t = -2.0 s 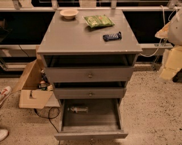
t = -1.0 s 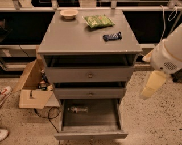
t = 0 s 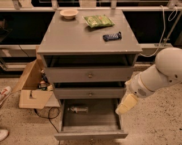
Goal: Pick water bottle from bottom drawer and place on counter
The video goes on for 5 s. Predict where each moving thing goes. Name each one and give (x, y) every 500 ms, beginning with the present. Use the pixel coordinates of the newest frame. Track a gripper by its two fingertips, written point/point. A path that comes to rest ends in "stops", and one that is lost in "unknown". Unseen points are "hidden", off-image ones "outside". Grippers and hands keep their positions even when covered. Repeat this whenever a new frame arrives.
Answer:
robot gripper with yellow fingers: (117, 113)/(125, 83) (114, 117)/(121, 89) (108, 125)/(113, 98) (99, 127)/(104, 102) (95, 127)/(100, 103) (93, 126)/(98, 104) (91, 125)/(96, 105) (88, 125)/(93, 105) (84, 125)/(90, 106) (81, 125)/(86, 105) (79, 123)/(82, 103)

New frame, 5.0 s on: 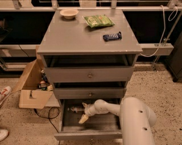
clear plastic water bottle: (78, 110) (78, 110) (78, 110) (79, 111) (80, 115) (83, 109) (86, 110) (89, 111) (89, 107) (87, 100) (86, 94)
robot gripper with yellow fingers: (79, 123)/(82, 103) (78, 122)/(80, 103) (77, 122)/(80, 103) (78, 120)/(80, 106) (80, 119)/(81, 111) (83, 113)/(84, 104) (88, 116)/(88, 105) (90, 116)/(90, 106) (89, 112)/(90, 102) (88, 106)/(88, 95) (87, 100)/(87, 88)

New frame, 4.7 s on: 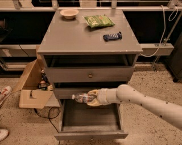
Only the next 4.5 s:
clear plastic water bottle: (86, 98) (85, 92) (84, 85) (82, 77) (78, 68) (74, 55) (73, 37) (73, 28) (76, 25) (79, 27)
robot gripper with yellow fingers: (87, 104)/(88, 93) (86, 97)/(87, 85) (85, 91)/(86, 78) (83, 83)/(83, 70) (79, 74)/(80, 61) (76, 62)/(77, 48) (74, 44)/(76, 29) (72, 34)/(75, 22) (73, 29)/(76, 20) (76, 31)/(79, 22)

